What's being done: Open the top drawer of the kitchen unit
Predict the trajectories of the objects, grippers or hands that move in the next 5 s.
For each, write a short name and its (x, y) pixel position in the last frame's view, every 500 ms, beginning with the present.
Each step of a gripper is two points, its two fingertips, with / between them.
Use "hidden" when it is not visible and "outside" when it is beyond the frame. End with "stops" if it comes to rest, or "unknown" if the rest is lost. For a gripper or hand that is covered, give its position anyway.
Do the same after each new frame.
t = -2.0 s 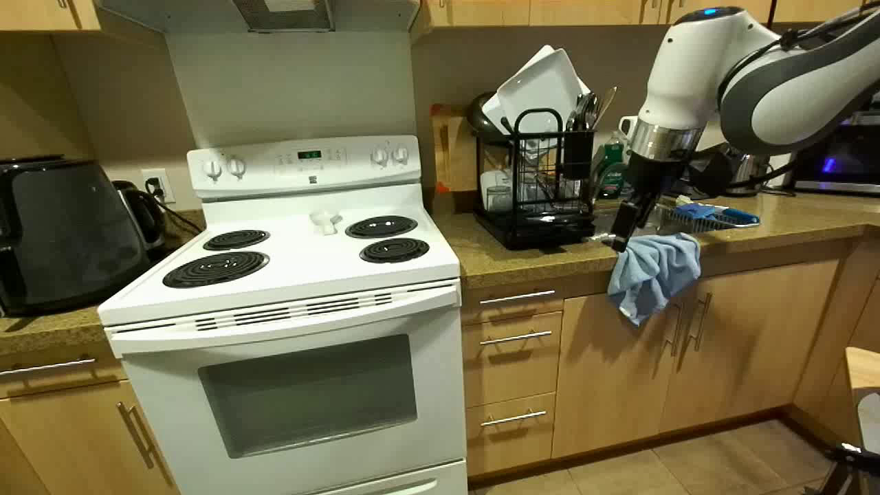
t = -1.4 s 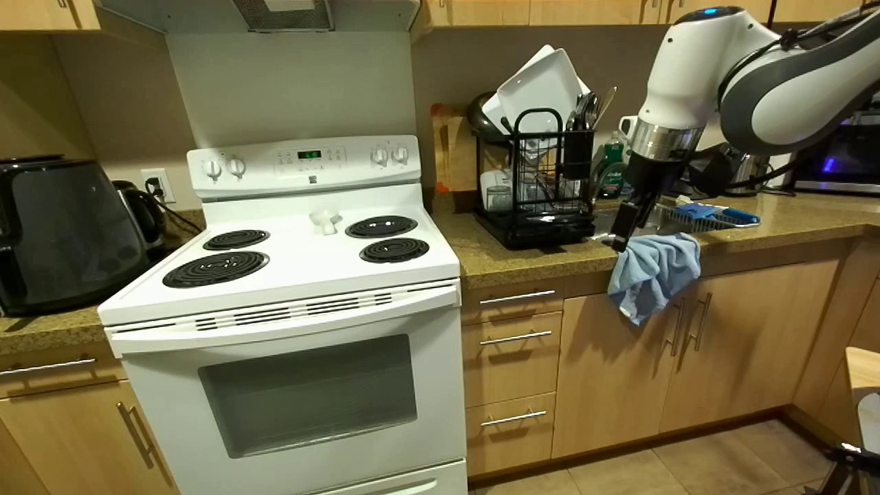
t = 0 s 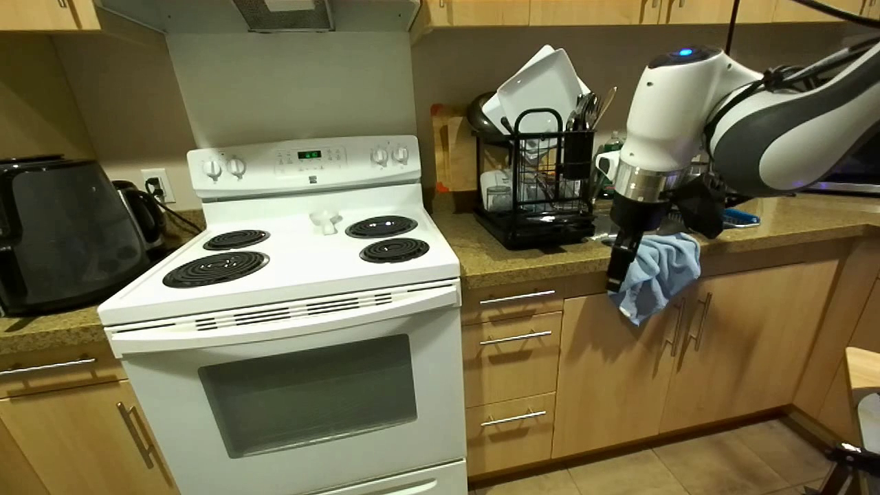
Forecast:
gripper: (624, 259)/(612, 288) (592, 274)/(585, 311) (549, 282)/(542, 319) (525, 280)/(521, 317) (519, 287)/(517, 323) (520, 295)/(518, 331) (524, 296)/(519, 329) (526, 291)/(519, 322) stops

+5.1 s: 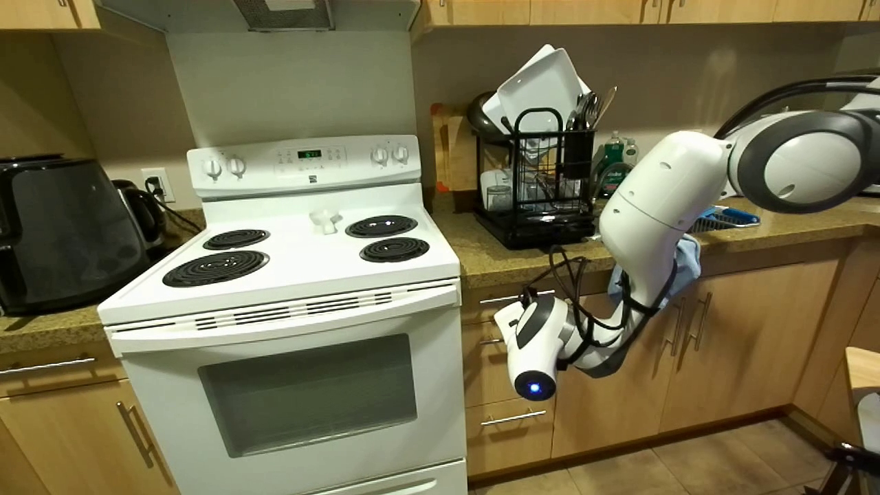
wooden drawer with metal handle: (513, 298) (513, 298) (513, 298) (513, 298) (513, 298) (514, 300) (516, 302) (520, 307) (525, 314) (531, 320) (536, 327)
gripper: (526, 292)/(518, 321) (519, 283)/(509, 311) (514, 287)/(508, 306) (512, 289)/(510, 295) (511, 290)/(510, 293) (507, 293)/(507, 296) (512, 300)/(512, 303) (512, 301)/(512, 304) (518, 311)/(518, 314) (534, 332)/(535, 336) (547, 348)/(551, 357)

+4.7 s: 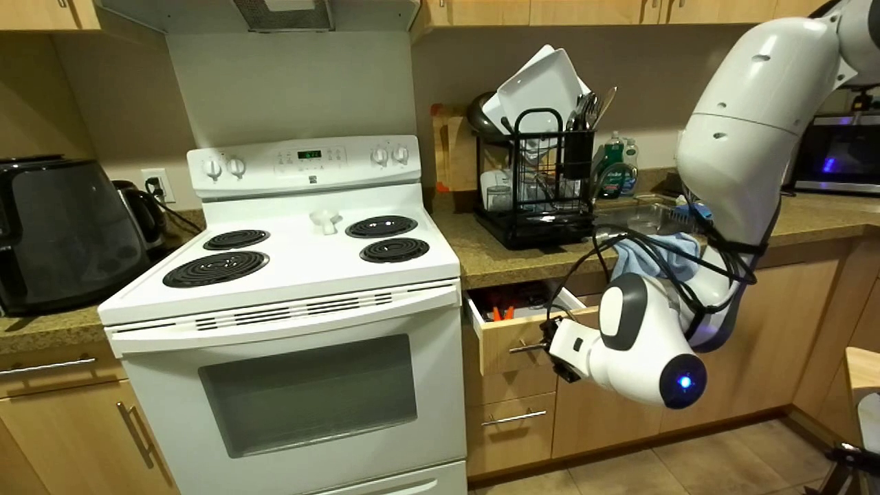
gripper: (541, 341)/(542, 344) (551, 352)/(561, 369) (561, 345)/(587, 379) (565, 325)/(596, 361) (568, 314)/(600, 346) (579, 321)/(608, 353) (563, 305)/(585, 332) (553, 275)/(558, 300) (551, 291)/(541, 315) (544, 305)/(525, 327) (546, 312)/(526, 336)

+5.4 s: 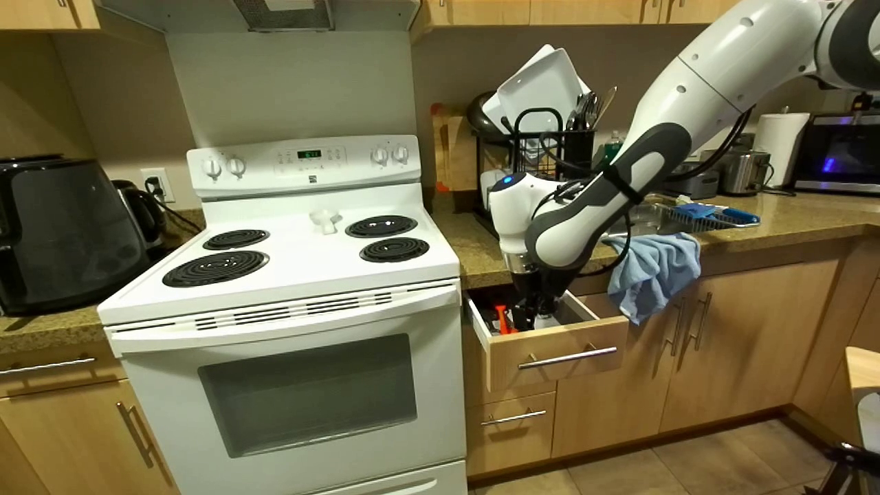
wooden drawer with metal handle: (542, 334) (545, 339) (550, 344) (553, 347) stops
gripper: (552, 312)/(533, 337) (557, 313)/(547, 340) (564, 317)/(563, 346) (576, 318)/(588, 347) (586, 313)/(604, 341) (574, 299)/(584, 330) (564, 281)/(570, 311) (565, 278)/(571, 306) (580, 266)/(585, 291) (598, 253)/(603, 277) (615, 251)/(623, 274)

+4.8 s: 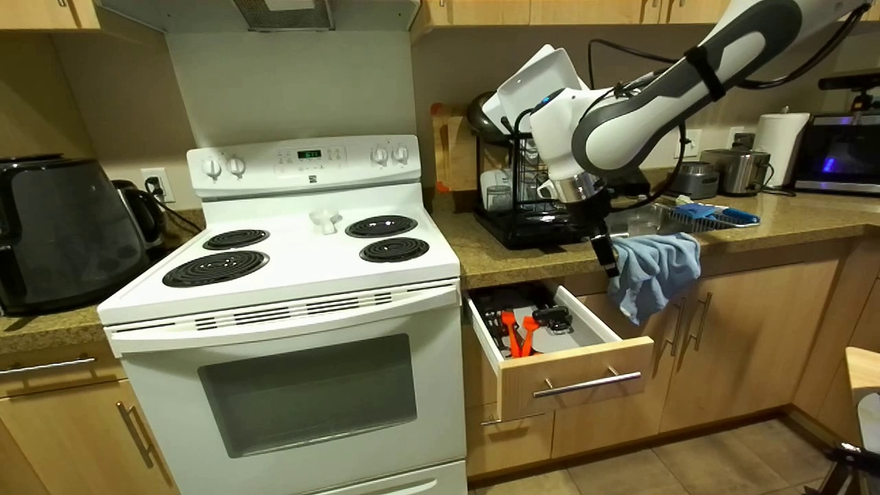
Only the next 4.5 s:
gripper: (609, 251)/(614, 274) (616, 251)/(625, 274) (620, 255)/(628, 277) (633, 255)/(639, 273) (644, 246)/(647, 264) (650, 247)/(649, 267) (655, 247)/(645, 264) stops

